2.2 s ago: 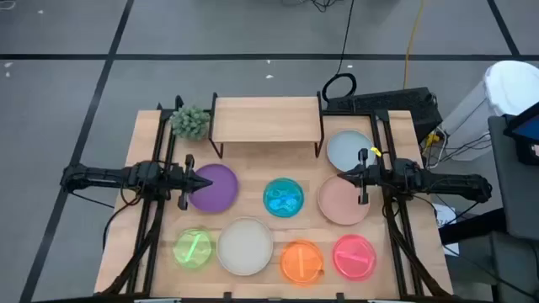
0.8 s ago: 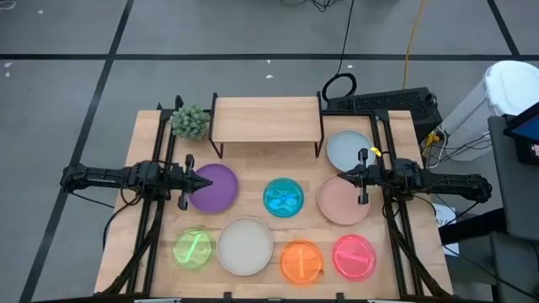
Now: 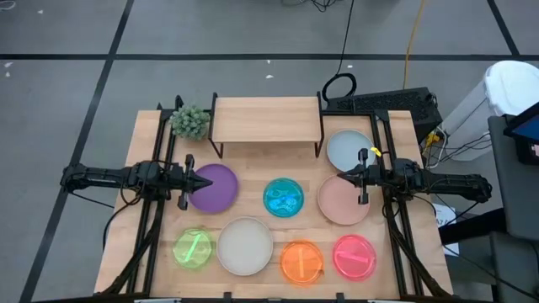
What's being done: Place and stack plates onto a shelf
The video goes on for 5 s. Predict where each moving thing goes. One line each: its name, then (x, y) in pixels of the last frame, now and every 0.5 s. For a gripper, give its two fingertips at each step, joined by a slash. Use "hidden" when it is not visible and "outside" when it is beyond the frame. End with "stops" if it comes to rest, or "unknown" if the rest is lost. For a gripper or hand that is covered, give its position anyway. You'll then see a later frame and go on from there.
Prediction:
robot's left gripper: (213, 184)/(213, 184) (213, 184)/(213, 184) (213, 184)/(213, 184) (213, 184)/(213, 184) (212, 183)/(212, 184) (208, 173)/(208, 173) (220, 159)/(220, 159) (248, 169)/(248, 169) (255, 175)/(255, 175) stops
robot's right gripper: (336, 177)/(336, 177) (336, 176)/(336, 176) (342, 172)/(342, 172) (344, 160)/(344, 160) (339, 155)/(339, 155) (335, 162)/(335, 162) (335, 166)/(335, 166) (335, 170)/(335, 170) (355, 182)/(355, 182) (359, 188)/(363, 186) (355, 184)/(362, 180)

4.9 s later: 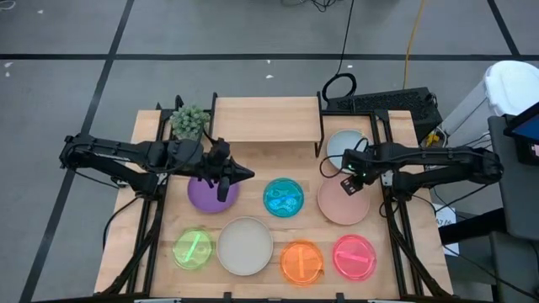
pale pink plate: (344, 199) (344, 199) (344, 199) (335, 201) (329, 196) (323, 189) (315, 173) (306, 155) (299, 139) (297, 132) (297, 129)
robot's left gripper: (255, 174)/(255, 174) (255, 174)/(255, 174) (255, 174)/(255, 175) (255, 174)/(255, 174) (255, 171)/(255, 171) (252, 168)/(252, 168) (252, 160)/(255, 165) (265, 148)/(274, 160) (266, 138)/(276, 148) (267, 135)/(271, 138) (267, 129)/(268, 130)
robot's right gripper: (354, 185)/(361, 181) (356, 185)/(362, 181) (355, 189)/(360, 186) (353, 189)/(353, 189) (350, 190)/(350, 190) (344, 184)/(344, 184) (337, 164)/(337, 164) (324, 145)/(324, 145) (324, 132)/(324, 132) (325, 125)/(325, 125) (324, 125)/(324, 125)

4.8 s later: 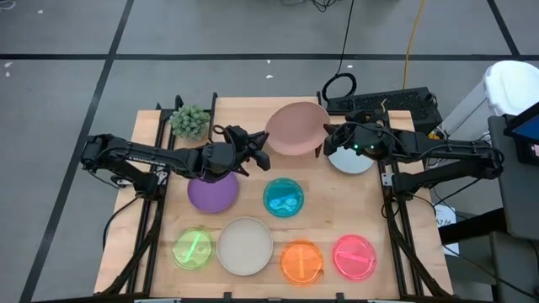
pale pink plate: (297, 129) (297, 130) (295, 126) (293, 120) (278, 100) (267, 113) (263, 127) (265, 128) (262, 123) (259, 119) (259, 119)
robot's left gripper: (267, 132)/(269, 133) (269, 130)/(273, 132) (269, 127)/(269, 127) (269, 120)/(269, 120) (255, 107)/(255, 107) (246, 128)/(246, 127) (246, 144)/(247, 143) (248, 142)/(248, 141) (245, 136)/(245, 135) (242, 136)/(244, 133) (240, 133)/(242, 130)
robot's right gripper: (324, 125)/(325, 125) (324, 126)/(324, 125) (322, 125)/(324, 123) (319, 133)/(328, 128) (319, 135)/(328, 129) (325, 151)/(329, 142) (331, 152)/(333, 140) (332, 154)/(334, 143) stops

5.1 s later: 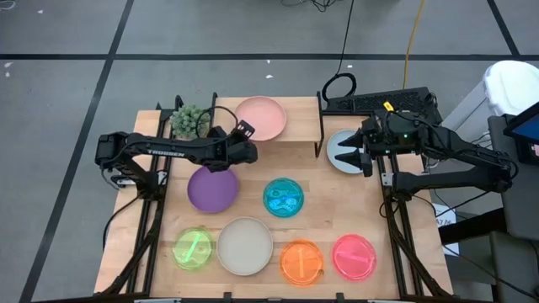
robot's left gripper: (240, 133)/(243, 130) (239, 144)/(247, 136) (261, 123)/(269, 122) (286, 127)/(290, 130) (301, 130)/(304, 132) (293, 129)/(296, 131) (285, 128)/(288, 130) (288, 116)/(292, 117) (262, 90)/(266, 90) (250, 105)/(253, 106) (242, 112)/(245, 114)
robot's right gripper: (335, 156)/(337, 145) (336, 158)/(338, 147) (336, 158)/(339, 148) (336, 158)/(339, 148) (339, 157)/(341, 147) (339, 157)/(341, 147) (339, 157)/(341, 146) (339, 157)/(341, 146) (332, 154)/(337, 145) (327, 150)/(334, 142) (324, 152)/(331, 143)

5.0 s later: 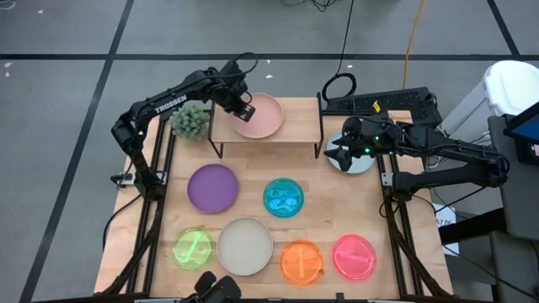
pale pink plate: (257, 116) (254, 115) (249, 116) (246, 116) (246, 116) (246, 116) (244, 116) stops
robot's left gripper: (242, 112)/(245, 114) (232, 116)/(235, 118) (227, 118)/(229, 120) (224, 116)/(227, 117) (231, 114)/(234, 116) (228, 112)/(231, 114) (224, 110)/(227, 113) (221, 112)/(224, 115) (219, 107)/(222, 109) (240, 139)/(242, 143) (257, 190)/(259, 194)
robot's right gripper: (324, 152)/(331, 143) (324, 152)/(331, 143) (324, 152)/(331, 143) (324, 152)/(331, 143) (325, 153)/(331, 142) (324, 155)/(330, 145) (324, 155)/(330, 144) (324, 153)/(330, 143) (325, 156)/(331, 147) (341, 176)/(345, 169) (352, 206)/(356, 196)

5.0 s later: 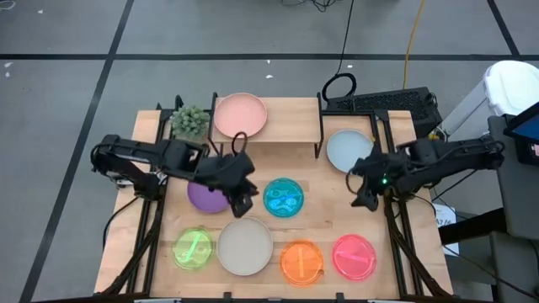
translucent hot pink divided plate: (354, 258) (354, 258) (354, 258) (354, 258) (354, 258) (354, 258) (351, 256) (340, 248) (328, 240) (317, 225) (305, 183)
robot's left gripper: (257, 190)/(259, 194) (256, 203)/(257, 208) (258, 206)/(259, 211) (258, 205)/(259, 210) (258, 206)/(259, 211) (258, 206)/(259, 211) (258, 206)/(259, 211) (258, 206)/(259, 211) (259, 201)/(261, 205) (261, 194)/(263, 199) (261, 194)/(263, 199)
robot's right gripper: (352, 206)/(356, 196) (366, 235)/(365, 224) (364, 241)/(361, 230) (360, 241)/(359, 230) (360, 242)/(358, 233) (362, 242)/(361, 237) (360, 241)/(360, 240) (357, 244)/(357, 244) (350, 243)/(350, 243) (332, 218)/(332, 218) (320, 186)/(320, 186)

